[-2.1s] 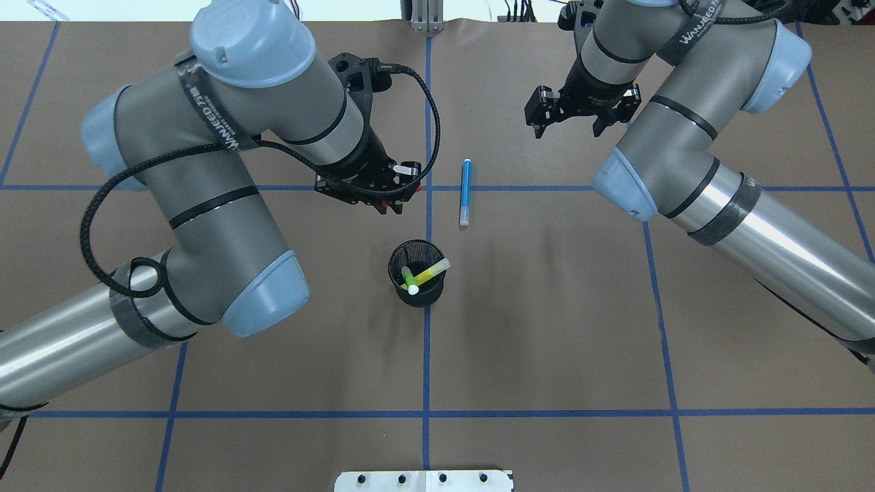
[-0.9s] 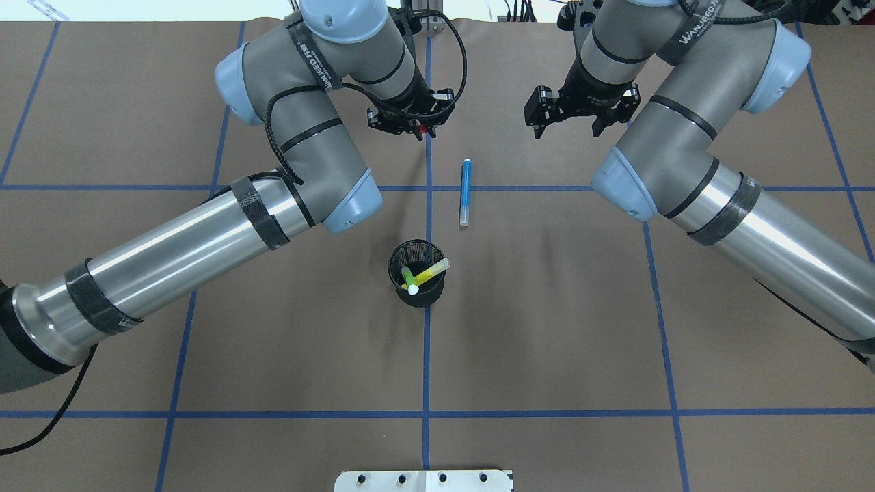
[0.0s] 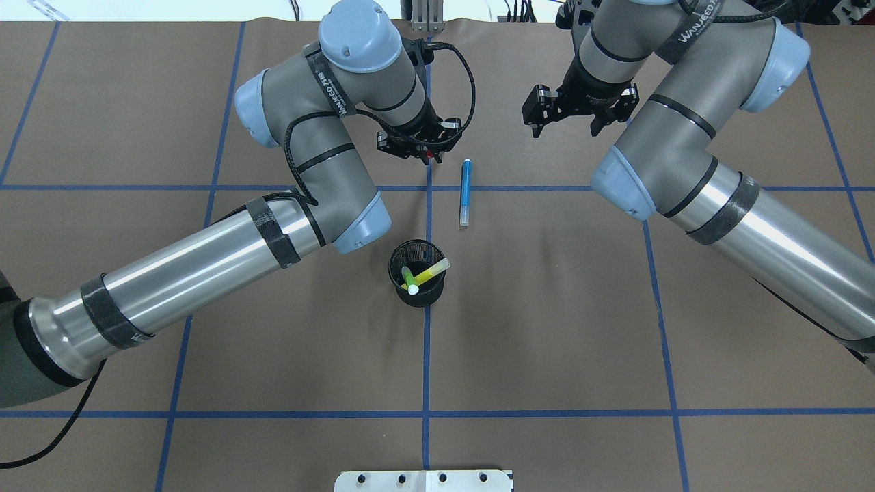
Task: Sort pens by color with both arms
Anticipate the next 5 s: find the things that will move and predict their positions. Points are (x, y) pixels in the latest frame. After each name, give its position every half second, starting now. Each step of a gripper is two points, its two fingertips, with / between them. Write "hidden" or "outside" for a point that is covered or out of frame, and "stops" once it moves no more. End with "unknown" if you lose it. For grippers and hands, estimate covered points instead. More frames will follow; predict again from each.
red and white marker: (428, 156) (439, 178) (440, 180) (440, 180) hidden hidden (440, 180) stops
robot's left gripper: (429, 160)/(438, 159) (426, 169)/(443, 167) (398, 166)/(425, 163) (329, 163)/(355, 161) (281, 163)/(306, 162) (251, 161)/(277, 161) (248, 161)/(275, 160) (245, 159)/(272, 158) stops
robot's right gripper: (536, 133)/(590, 131) (536, 133)/(589, 131) (526, 134)/(580, 134) (487, 139)/(542, 146) (437, 157)/(496, 171) (392, 209)/(455, 217) (375, 247)/(436, 252) (372, 273)/(428, 272) (386, 286)/(432, 278) (390, 288)/(431, 281) (392, 290)/(426, 284)

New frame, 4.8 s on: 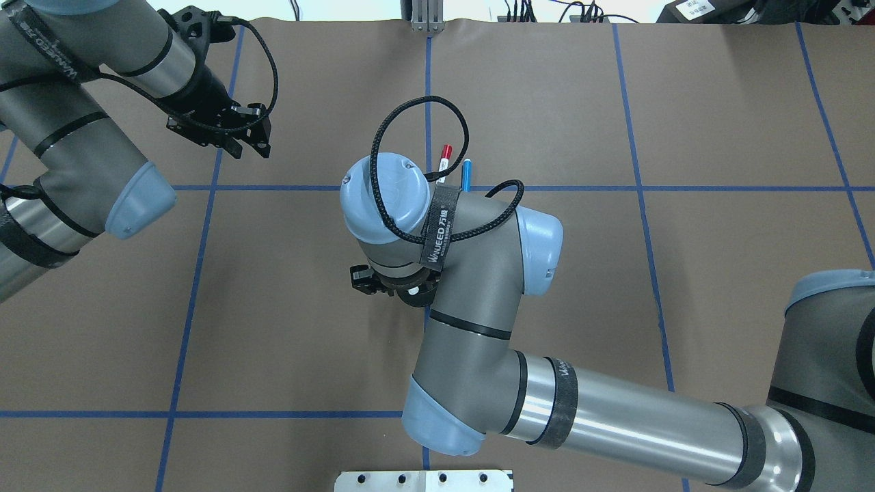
green highlighter: (409, 280) hidden hidden hidden hidden hidden (417, 252) (426, 221) hidden hidden (405, 138)
robot's right gripper: (391, 289)/(428, 282) (395, 292)/(425, 286) (399, 294)/(422, 289) (402, 293)/(416, 291) (402, 294)/(413, 292) (399, 281)/(411, 279) (413, 266)/(426, 264) (419, 228)/(432, 227) (402, 171)/(414, 171) (394, 139)/(405, 138) (402, 142)/(412, 141)

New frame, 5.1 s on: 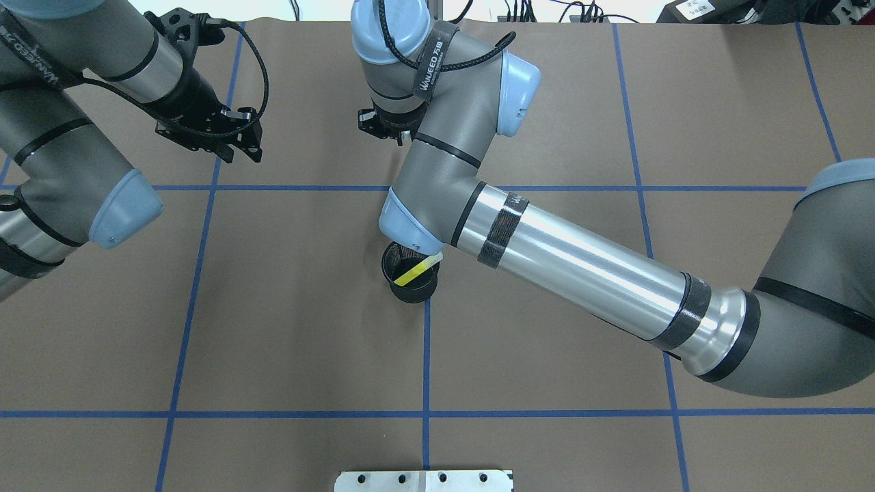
green highlighter: (405, 138) (402, 174) (386, 182) (350, 182) hidden hidden (346, 183) (346, 183) hidden hidden hidden
robot's left gripper: (233, 159)/(260, 158) (233, 159)/(260, 158) (237, 160)/(264, 159) (258, 155)/(286, 151) (323, 182)/(351, 180) (365, 223)/(392, 226) (400, 231)/(427, 235) (417, 252)/(443, 257) (426, 264)/(452, 270) (423, 254)/(448, 259) (416, 241)/(441, 246)
robot's right gripper: (402, 144)/(412, 143) (395, 149)/(417, 147) (390, 153)/(441, 150) (467, 162)/(521, 154) (544, 163)/(596, 150) (589, 153)/(643, 142) (632, 147)/(684, 133) stops

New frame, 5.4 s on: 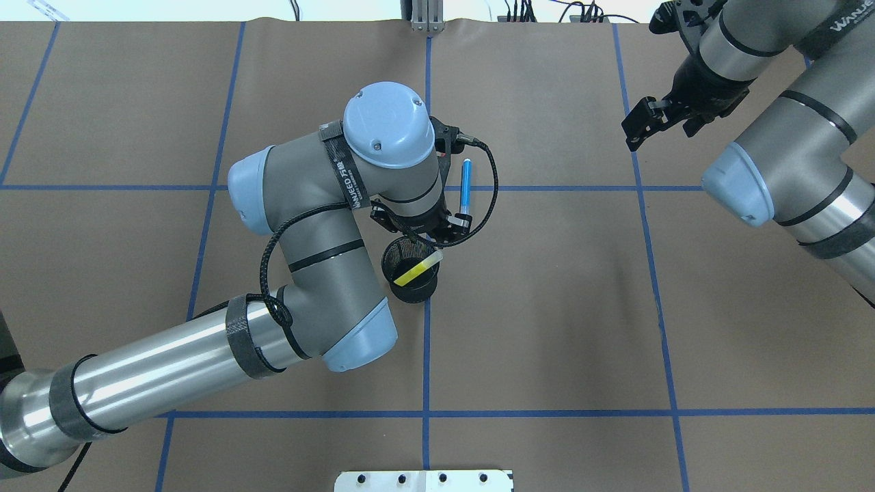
robot's left gripper: (417, 238)/(442, 243) (422, 239)/(447, 244) (423, 239)/(448, 245) (423, 250)/(449, 256) (425, 261)/(450, 269) (420, 263)/(446, 270) (415, 263)/(441, 271) (416, 260)/(442, 268) (415, 253)/(440, 261) (414, 253)/(440, 260) (413, 246)/(438, 254)

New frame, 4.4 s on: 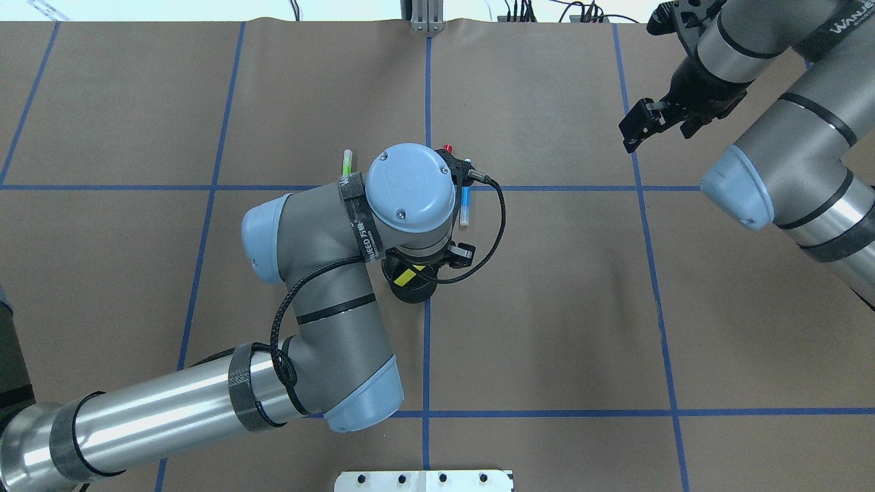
yellow highlighter: (418, 269) (415, 266) (414, 261) (413, 260) (413, 260) (414, 260) (418, 257) (394, 215) (362, 160) (325, 115) (288, 118)
robot's left gripper: (415, 253)/(440, 261) (413, 248)/(439, 256) (410, 236)/(435, 243) (410, 229)/(434, 237) (410, 230)/(434, 237) (413, 232)/(428, 237) (419, 231)/(429, 234) (413, 201)/(424, 203) (377, 119)/(389, 120) (303, 65)/(313, 67) (284, 80)/(294, 81)

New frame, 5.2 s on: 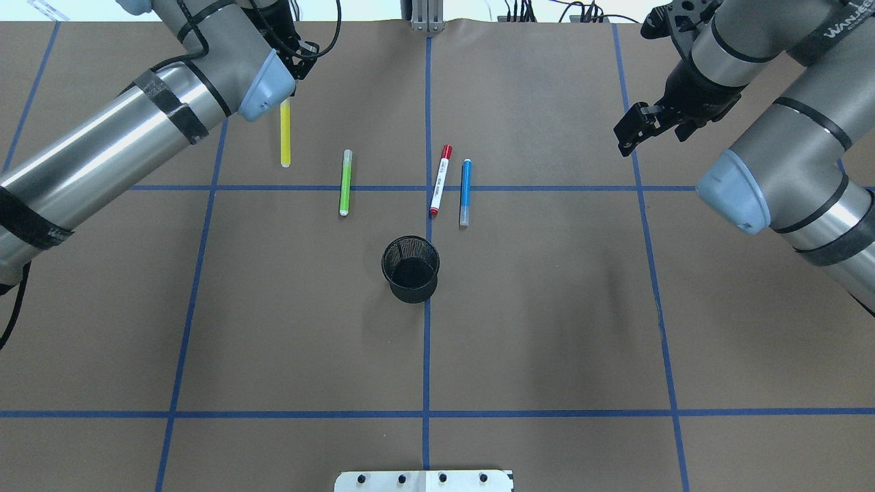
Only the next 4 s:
yellow highlighter: (286, 128) (305, 174) (312, 184) (317, 187) stops
robot's left gripper: (283, 93)/(293, 94) (304, 141)/(313, 142) (310, 153)/(320, 154) (304, 143)/(327, 146) (213, 91)/(259, 94) (47, 45)/(100, 54) outside outside outside
robot's right gripper: (623, 151)/(675, 137) (623, 151)/(676, 137) (624, 151)/(676, 137) (623, 150)/(675, 136) (644, 129)/(699, 117) (687, 92)/(742, 83) (777, 75)/(826, 64) outside outside

